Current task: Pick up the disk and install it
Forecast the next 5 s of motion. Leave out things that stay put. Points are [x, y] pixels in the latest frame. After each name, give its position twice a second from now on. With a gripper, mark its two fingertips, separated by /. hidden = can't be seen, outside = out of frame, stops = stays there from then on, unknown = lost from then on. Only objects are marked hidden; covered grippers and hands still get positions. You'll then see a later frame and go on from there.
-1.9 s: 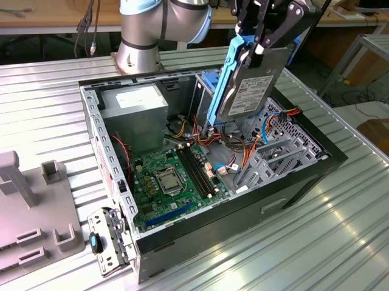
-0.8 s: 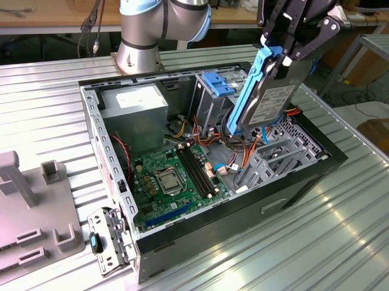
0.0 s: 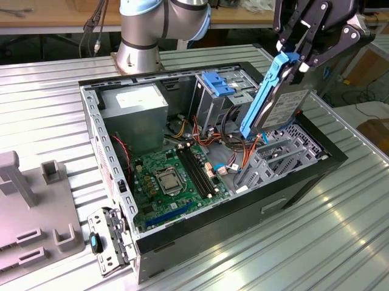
hard disk in blue caddy: [288, 95] [294, 96] [299, 100] [303, 105] [305, 109] [306, 112] [307, 115] [307, 117] [306, 119] [305, 121] [305, 123]
gripper: [280, 68]/[292, 80] [288, 70]/[300, 81] [293, 73]/[305, 84] [297, 81]/[309, 92] [300, 86]/[312, 97] [300, 88]/[312, 99] [300, 90]/[312, 101] [301, 94]/[313, 106] [301, 96]/[312, 108] [300, 98]/[311, 109] [299, 100]/[310, 111]

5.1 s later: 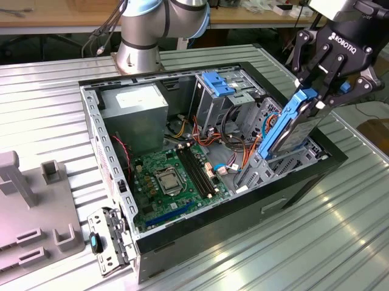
hard disk in blue caddy: [305, 123] [304, 125] [302, 126] [301, 129] [299, 132] [297, 133] [296, 135] [295, 137] [293, 139] [292, 141] [291, 142]
gripper: [299, 100]/[310, 111] [298, 102]/[309, 113] [297, 104]/[308, 115] [296, 106]/[307, 117] [295, 108]/[306, 120] [294, 111]/[304, 122] [293, 113]/[303, 124] [291, 115]/[302, 126] [290, 117]/[300, 129] [288, 120]/[298, 131] [287, 123]/[296, 134]

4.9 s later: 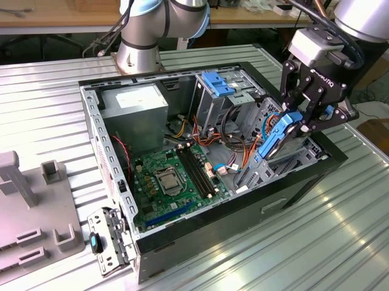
hard disk in blue caddy: [291, 142] [289, 144] [288, 146] [286, 148] [285, 149] [284, 151] [283, 152] [282, 154] stops
gripper: [287, 122]/[297, 133] [285, 125]/[295, 136] [284, 127]/[294, 138] [283, 129]/[292, 140] [282, 131]/[291, 142] [280, 133]/[290, 144] [279, 135]/[289, 146] [278, 137]/[287, 147] [277, 139]/[286, 149] stops

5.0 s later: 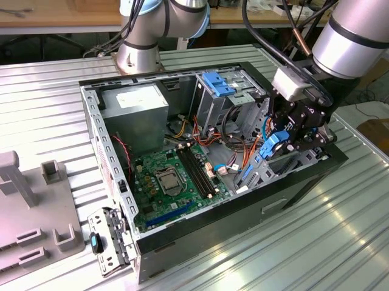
hard disk in blue caddy: [280, 156] [280, 156] [280, 156] [280, 156] [280, 156] [280, 156] [280, 156] [273, 163] [270, 166] stops
gripper: [276, 140]/[285, 151] [275, 139]/[286, 152] [275, 139]/[286, 152] [276, 137]/[287, 151] [278, 135]/[289, 148] [280, 132]/[291, 146] [282, 129]/[294, 143] [282, 128]/[294, 142] [284, 128]/[296, 142] [293, 131]/[296, 135] [301, 131]/[301, 131]

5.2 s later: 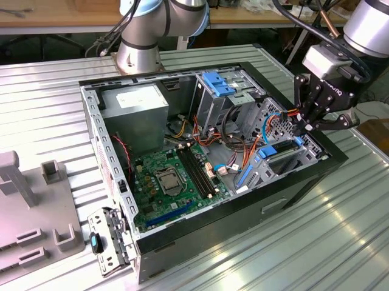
gripper: [301, 131]/[301, 131] [301, 131]/[301, 131] [307, 129]/[307, 129] [312, 127]/[312, 127] [312, 126]/[312, 126] [312, 126]/[313, 126] [313, 126]/[313, 126] stops

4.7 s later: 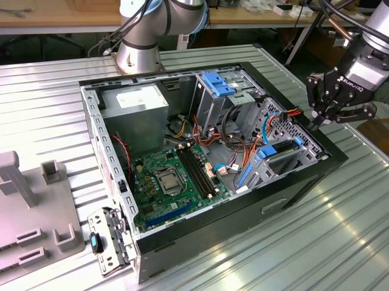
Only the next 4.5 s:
gripper: [315, 124]/[315, 125] [315, 124]/[315, 124] [314, 124]/[315, 124] [312, 122]/[313, 122] [308, 117]/[308, 117] [304, 113]/[304, 113] [303, 113]/[303, 113] [301, 111]/[302, 111] stops

